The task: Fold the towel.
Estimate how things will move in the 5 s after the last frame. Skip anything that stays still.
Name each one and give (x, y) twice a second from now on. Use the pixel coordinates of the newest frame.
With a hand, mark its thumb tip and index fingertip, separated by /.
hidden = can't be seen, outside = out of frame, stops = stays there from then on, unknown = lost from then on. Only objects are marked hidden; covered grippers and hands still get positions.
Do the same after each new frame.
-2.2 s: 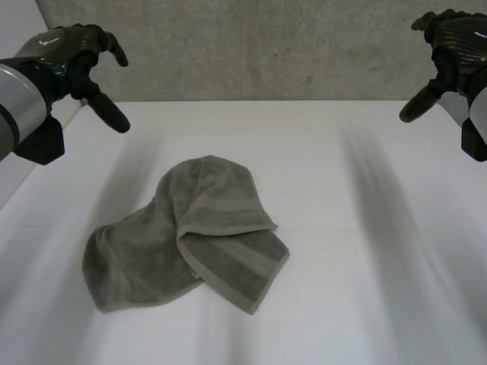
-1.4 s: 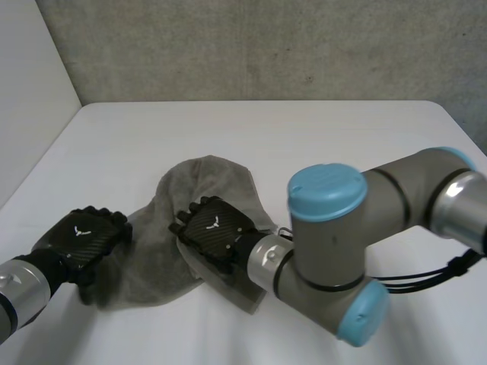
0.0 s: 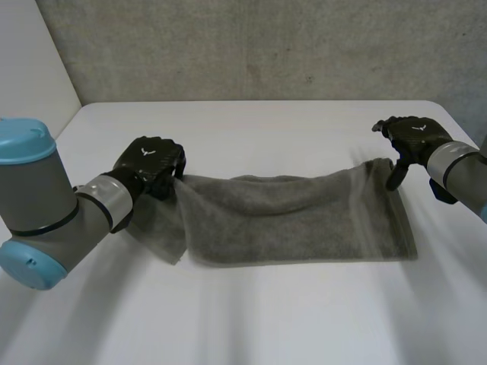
grey towel: (274, 217) (272, 217) (270, 216) (269, 215) (269, 215) (269, 216) (269, 216) (269, 216) (269, 215) (274, 207) (263, 174)
left robot hand: (167, 195)/(180, 177) (170, 217)/(186, 189) (172, 239)/(193, 201) (185, 249)/(206, 212) (209, 231)/(222, 211) (209, 204)/(221, 191) (199, 264)/(226, 231) (203, 263)/(225, 236) (211, 246)/(224, 232) (220, 202)/(228, 192) (206, 132)/(218, 119)
right robot hand: (390, 187)/(374, 129) (360, 222)/(339, 166) (330, 257)/(303, 202) (316, 277)/(286, 223) (322, 270)/(296, 218) (314, 253)/(295, 208) (316, 254)/(296, 207) (318, 254)/(298, 207) (320, 253)/(300, 207) (314, 267)/(295, 224) (320, 145)/(308, 127)

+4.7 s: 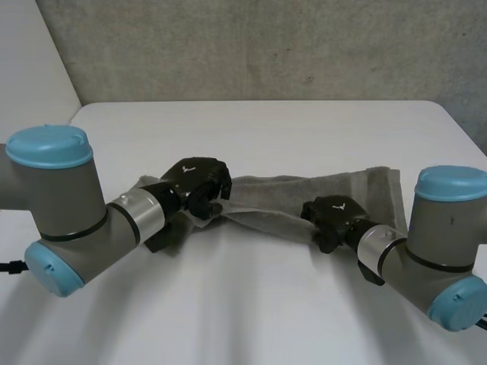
grey towel: (272, 209) (257, 151) (253, 173) (263, 206) (263, 211) (264, 210) (264, 208) (263, 202) (258, 200) (252, 207) (247, 213)
left robot hand: (217, 209)/(226, 198) (199, 81)/(213, 67) (210, 135)/(224, 117) (212, 228)/(223, 212) (212, 255)/(222, 228) (204, 261)/(215, 229) (194, 262)/(203, 232) (178, 238)/(184, 217) (166, 209)/(170, 189) (157, 211)/(163, 193) (149, 213)/(155, 198)
right robot hand: (318, 240)/(306, 219) (322, 82)/(309, 65) (314, 143)/(297, 123) (306, 216)/(289, 198) (305, 221)/(289, 202) (305, 221)/(290, 203) (311, 215)/(296, 198) (319, 204)/(306, 188) (323, 205)/(311, 188) (331, 215)/(321, 198) (339, 225)/(332, 207)

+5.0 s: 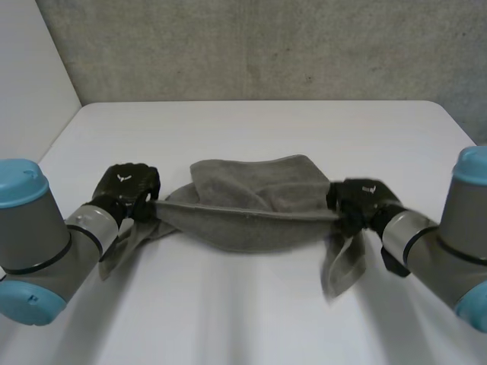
grey towel: (247, 213) (254, 208) (247, 194) (250, 75) (258, 145) (257, 171) (257, 171) (263, 133) (263, 143) (257, 105) (265, 179)
left robot hand: (149, 213)/(155, 198) (154, 230)/(158, 216) (145, 173)/(152, 161) (113, 46)/(123, 37) (140, 169)/(149, 154) (137, 206)/(145, 186) (124, 195)/(132, 175) (94, 67)/(100, 50) (118, 67)/(126, 53) (127, 97)/(136, 84) (122, 143)/(129, 129)
right robot hand: (339, 225)/(332, 207) (366, 177)/(350, 163) (365, 160)/(353, 146) (385, 48)/(376, 33) (358, 174)/(347, 160) (360, 216)/(351, 202) (378, 212)/(368, 195) (455, 43)/(446, 20) (400, 54)/(391, 36) (384, 94)/(373, 78) (415, 134)/(404, 123)

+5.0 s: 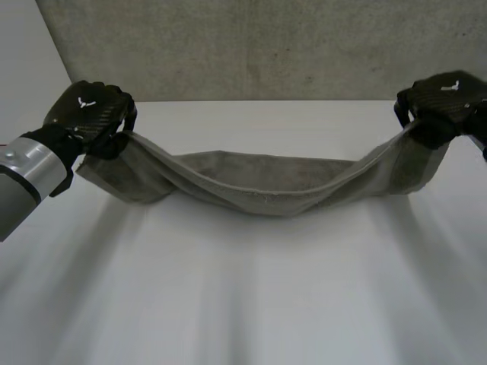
grey towel: (265, 179) (274, 179) (279, 181) (277, 185) (288, 187) (301, 188) (301, 189) (272, 204) (283, 206) (288, 207) (296, 207)
left robot hand: (122, 143)/(129, 129) (150, 147)/(159, 134) (161, 159)/(173, 136) (144, 180)/(163, 135) (140, 193)/(160, 142) (139, 204)/(157, 151) (131, 203)/(148, 149) (131, 211)/(148, 157) (138, 214)/(156, 160) (142, 219)/(161, 165) (142, 221)/(161, 166)
right robot hand: (415, 134)/(404, 123) (404, 143)/(396, 127) (400, 165)/(388, 137) (405, 204)/(383, 156) (427, 205)/(411, 168) (454, 196)/(447, 178) (302, 132)/(291, 116) (351, 245)/(319, 189) (368, 219)/(348, 188) (371, 228)/(353, 201) (374, 232)/(358, 204)

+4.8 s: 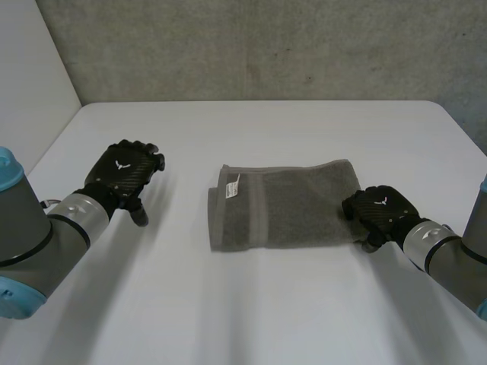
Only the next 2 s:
grey towel: (288, 207) (308, 207) (302, 210) (289, 213) (282, 215)
left robot hand: (142, 222)/(161, 168) (142, 218)/(160, 164) (178, 226)/(195, 173) (224, 237)/(239, 187) (252, 243)/(266, 195)
right robot hand: (367, 246)/(348, 215) (385, 212)/(374, 188) (364, 215)/(352, 182) (334, 228)/(318, 181) (317, 236)/(298, 181)

